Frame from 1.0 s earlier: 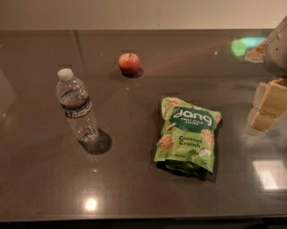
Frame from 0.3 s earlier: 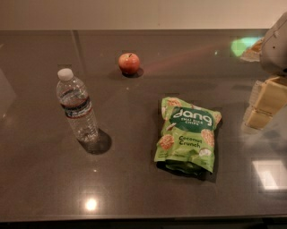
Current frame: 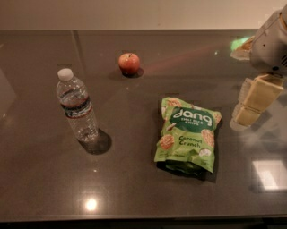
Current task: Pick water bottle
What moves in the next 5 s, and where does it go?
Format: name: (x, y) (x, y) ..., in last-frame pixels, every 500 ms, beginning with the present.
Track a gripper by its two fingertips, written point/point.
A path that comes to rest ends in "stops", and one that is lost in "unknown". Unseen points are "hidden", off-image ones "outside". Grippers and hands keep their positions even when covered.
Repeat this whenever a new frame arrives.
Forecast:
clear plastic water bottle: (78, 107) (78, 107) (78, 107) (78, 107) (78, 107) (78, 107) (78, 107) (78, 107) (78, 107) (77, 102) (78, 94)
robot gripper: (235, 128)/(232, 55) (207, 123)/(206, 55) (179, 121)/(181, 56) (151, 120)/(156, 58) (123, 120)/(131, 59) (106, 125)/(115, 64) (95, 127)/(104, 67) (86, 125)/(94, 67) (78, 118)/(87, 68) (73, 104)/(78, 78) (74, 95)/(78, 72)

